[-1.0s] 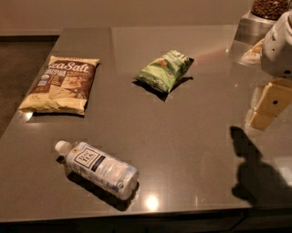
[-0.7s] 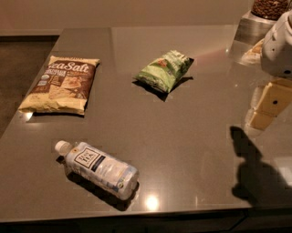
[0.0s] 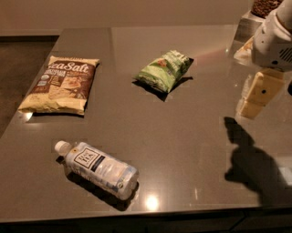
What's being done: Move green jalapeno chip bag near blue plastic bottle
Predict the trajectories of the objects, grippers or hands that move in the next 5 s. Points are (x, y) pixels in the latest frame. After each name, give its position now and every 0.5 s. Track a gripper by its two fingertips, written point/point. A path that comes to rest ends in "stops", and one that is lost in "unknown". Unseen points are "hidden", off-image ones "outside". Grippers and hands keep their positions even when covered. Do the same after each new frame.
green jalapeno chip bag: (165, 71) (165, 71) (165, 71) (165, 71) (165, 71) (164, 72) (163, 73) (161, 73) (162, 79) (151, 95) (140, 112)
robot gripper: (242, 122)/(239, 112) (222, 108)/(220, 99) (203, 96)/(200, 88) (190, 89)/(188, 81) (177, 85)/(176, 75) (171, 78)/(170, 70) (168, 69)/(168, 65) (171, 66)/(171, 62) (175, 71)/(174, 68) (166, 87)/(166, 83) (155, 102)/(154, 98)

